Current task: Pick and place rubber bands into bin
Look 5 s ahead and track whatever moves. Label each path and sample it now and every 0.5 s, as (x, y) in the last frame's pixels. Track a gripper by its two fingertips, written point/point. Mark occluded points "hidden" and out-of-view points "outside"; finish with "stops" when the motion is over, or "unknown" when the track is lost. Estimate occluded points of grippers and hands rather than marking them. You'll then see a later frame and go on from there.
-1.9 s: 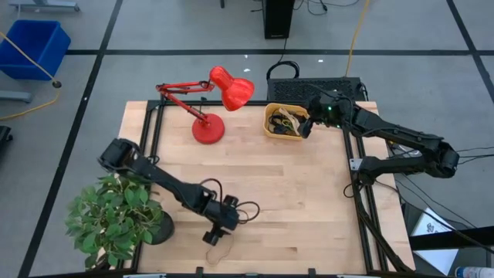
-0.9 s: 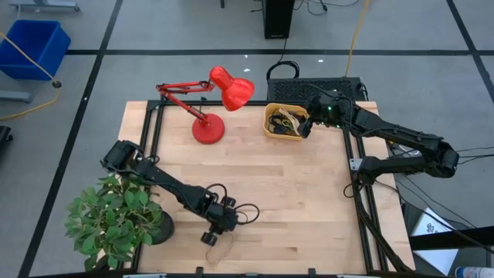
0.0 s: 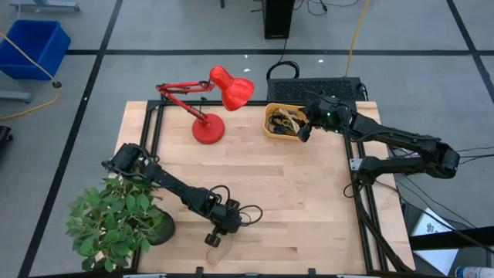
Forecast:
tan rubber band: (221, 248) (237, 214) (243, 187) (248, 161) (251, 155) (251, 155) (251, 156) (254, 157) (264, 151) (289, 117) (291, 118)
robot's left gripper: (232, 231)/(231, 233) (234, 217)/(234, 218) (251, 160)/(251, 160) (255, 148)/(255, 148) (255, 145)/(255, 146) (256, 144)/(256, 145) (256, 144)/(256, 145) (255, 142)/(256, 146) (239, 148)/(241, 159) stops
robot's right gripper: (293, 118)/(298, 110) (286, 126)/(288, 117) (282, 133)/(284, 123) (275, 147)/(274, 136) (260, 162)/(258, 152) (254, 159)/(254, 151) (254, 158)/(254, 158) (254, 158)/(254, 158) (264, 146)/(264, 146) (288, 106)/(288, 106) (294, 111)/(294, 111)

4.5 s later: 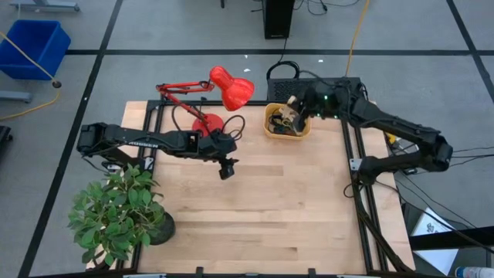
robot's left gripper: (235, 149)/(238, 160) (236, 149)/(239, 160) (237, 148)/(240, 159) (237, 148)/(241, 159) (237, 148)/(240, 159) (237, 148)/(240, 159) (237, 149)/(240, 159) (233, 146)/(236, 157) (216, 136)/(220, 146) (203, 136)/(205, 146) (198, 137)/(200, 146)
robot's right gripper: (288, 106)/(288, 106) (294, 111)/(294, 111) (295, 118)/(295, 117) (293, 115)/(295, 114) (292, 117)/(297, 113) (293, 121)/(298, 119) (289, 116)/(293, 117) (284, 112)/(284, 110) (297, 123)/(296, 117) (310, 121)/(312, 116) (316, 125)/(318, 121)

